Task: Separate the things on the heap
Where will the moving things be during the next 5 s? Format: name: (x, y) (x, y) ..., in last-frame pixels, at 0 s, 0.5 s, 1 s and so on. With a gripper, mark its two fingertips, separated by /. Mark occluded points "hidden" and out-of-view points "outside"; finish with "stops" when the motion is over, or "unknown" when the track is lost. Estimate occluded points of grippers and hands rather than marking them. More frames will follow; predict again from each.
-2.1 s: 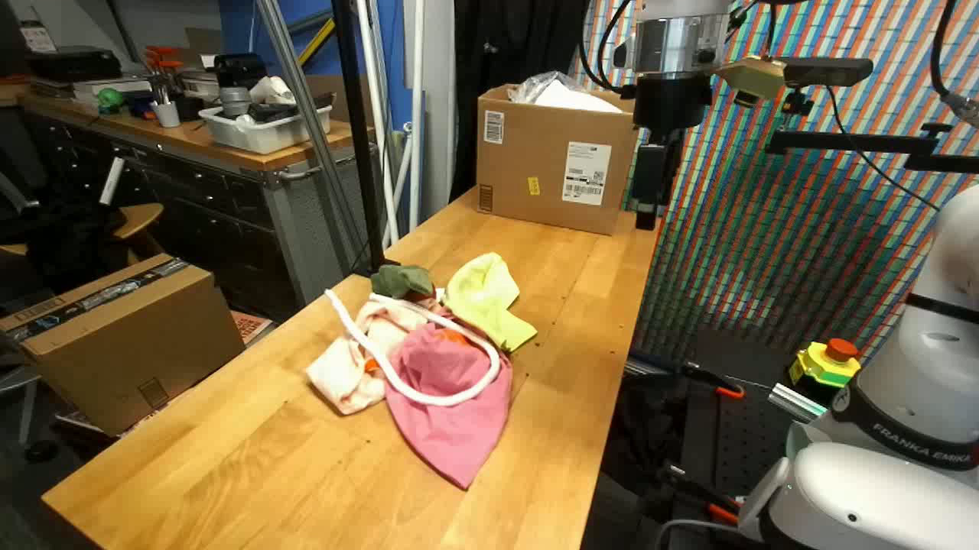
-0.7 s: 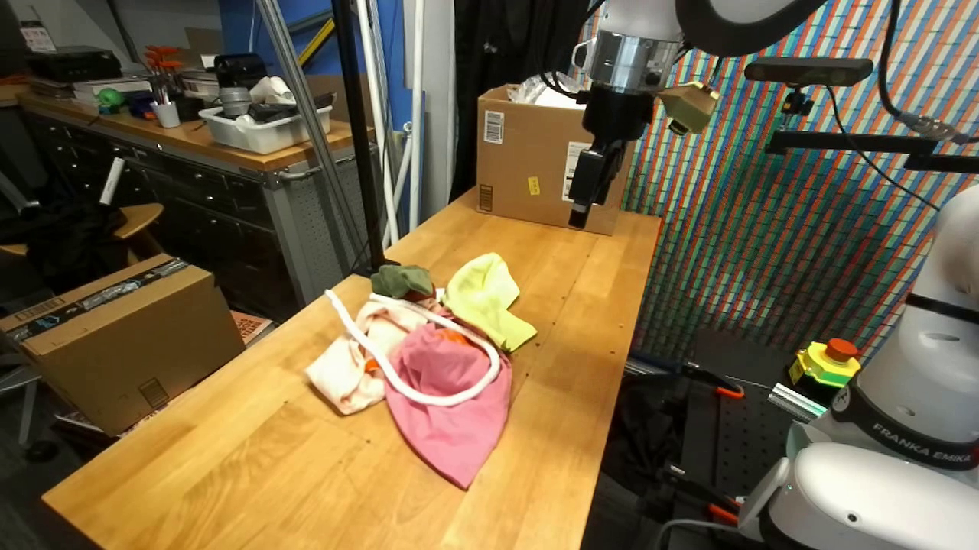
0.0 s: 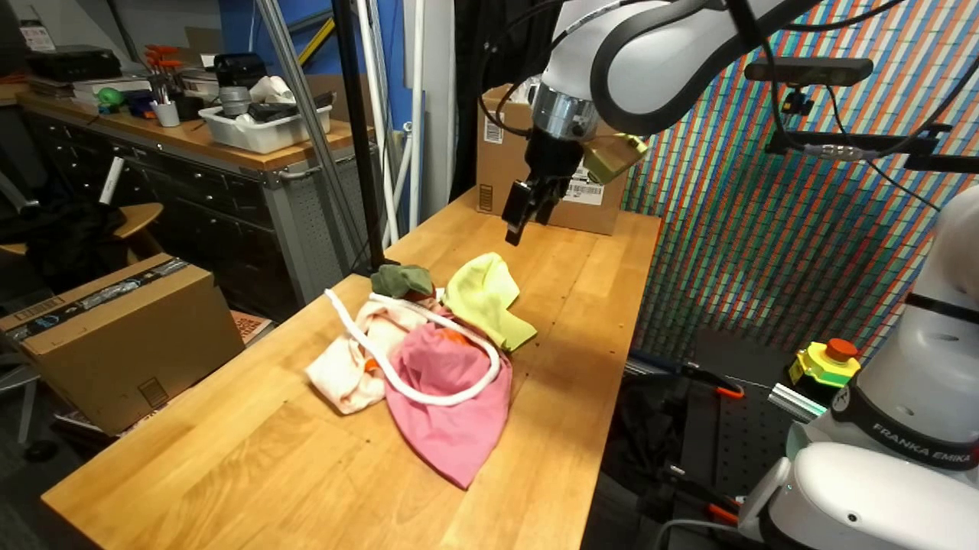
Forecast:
yellow-green cloth: (488, 301) (488, 301) (488, 301) (488, 301) (488, 301) (488, 301) (490, 302) (488, 296) (477, 270) (482, 225) (532, 215)
gripper: (539, 222)/(512, 242) (522, 250)/(490, 267) (506, 268)/(471, 284) (487, 277)/(451, 293) (477, 283)/(440, 300) (478, 285)/(442, 301) (468, 289)/(452, 295) (463, 286)/(460, 287) (467, 242)/(464, 243) (480, 198)/(477, 198) (529, 188)/(526, 188)

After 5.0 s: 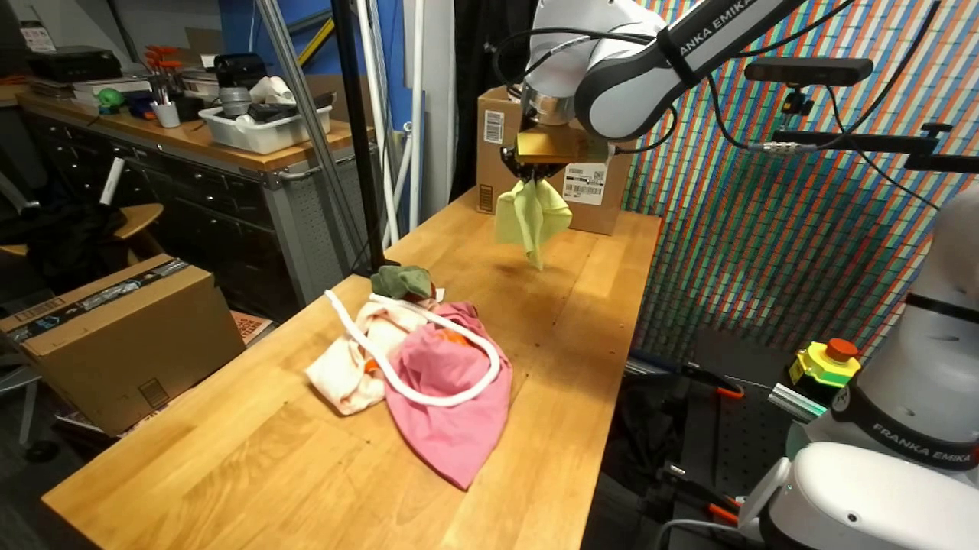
yellow-green cloth: (532, 215) (572, 217) (592, 228) (590, 247) (583, 257) stops
gripper: (529, 188)/(526, 188) (569, 188)/(566, 188) (593, 191)/(590, 191) (604, 195)/(582, 196) (593, 214)/(549, 217) (563, 254)/(514, 261) (557, 295)/(505, 305) (561, 326)/(512, 345) (550, 342)/(507, 369) (529, 334)/(489, 363) (520, 330)/(479, 357)

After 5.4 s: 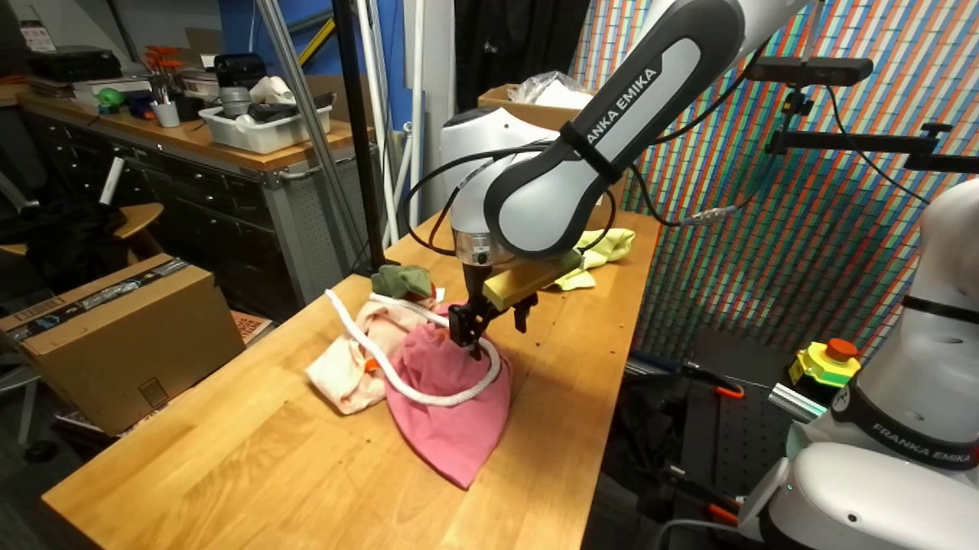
gripper: (518, 330)/(477, 355) (508, 322)/(467, 349) (513, 322)/(473, 348) (518, 326)/(478, 351) (524, 327)/(482, 352) (528, 325)/(485, 349) (535, 331)/(492, 356) (538, 333)/(495, 358) (532, 331)/(488, 354) stops

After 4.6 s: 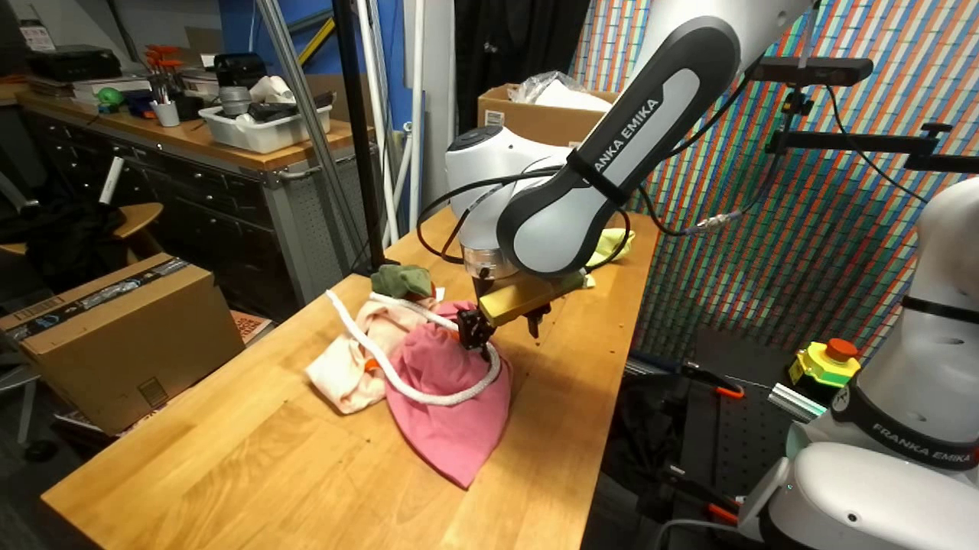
white rope: (419, 350) (420, 349) (422, 347) (422, 346) (424, 333) (445, 298) (470, 265) (493, 235) (508, 197) (512, 186) (507, 172)
pink cloth: (450, 394) (450, 394) (451, 393) (451, 392) (454, 388) (463, 379) stops
gripper: (531, 334)/(487, 356) (523, 334)/(488, 350) (505, 334)/(496, 338) (502, 332)/(496, 335) (498, 296)/(492, 297) (508, 231)/(502, 232) (521, 190)/(516, 190) (532, 153)/(526, 152) (540, 119)/(535, 119) (540, 105)/(535, 104) (535, 96)/(530, 95)

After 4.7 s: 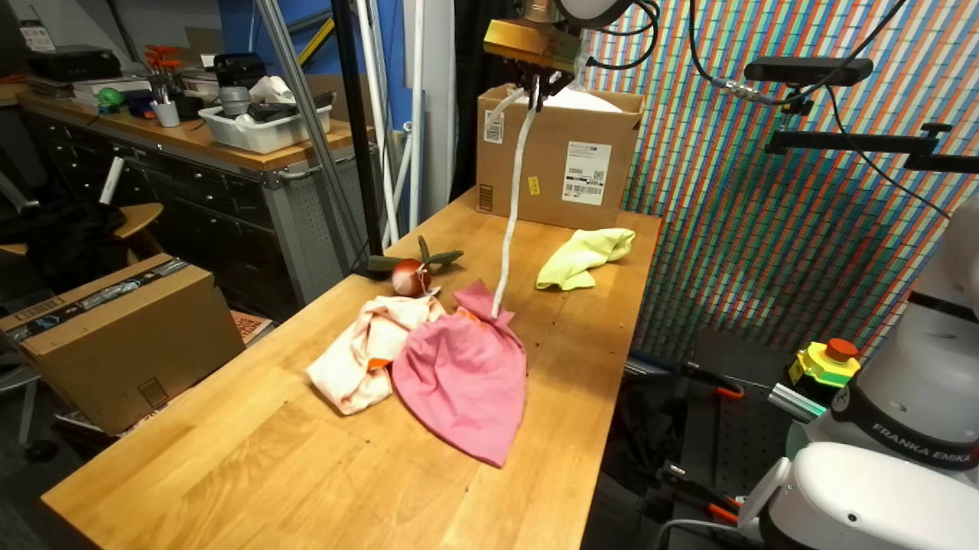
white rope: (512, 182) (504, 167) (494, 147) (487, 132) (488, 142) (486, 155) (479, 167) (468, 179) (470, 199) (467, 222) (470, 231)
gripper: (538, 107)/(533, 106) (533, 88)/(528, 87) (526, 71)/(521, 69) (518, 55)/(513, 53) (517, 69)/(513, 67) (514, 83)/(510, 80) (491, 108)/(487, 105) (487, 140)/(483, 138) (489, 164)/(485, 163) (483, 193)/(479, 192) (492, 213)/(488, 212)

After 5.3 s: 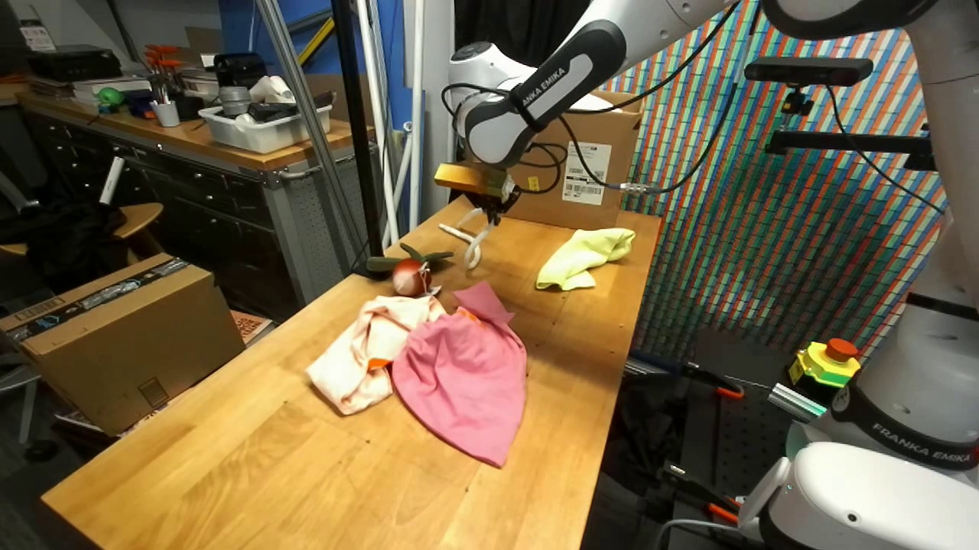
white rope: (473, 237) (480, 242) (488, 247) stops
gripper: (497, 222)/(493, 221) (500, 231)/(496, 230) (511, 236)/(494, 233) (520, 232)/(484, 227) (519, 247)/(476, 245) (536, 266)/(487, 269) (546, 293)/(496, 304) (552, 311)/(509, 331) (527, 306)/(486, 330) (500, 307)/(460, 331) (475, 312)/(436, 339)

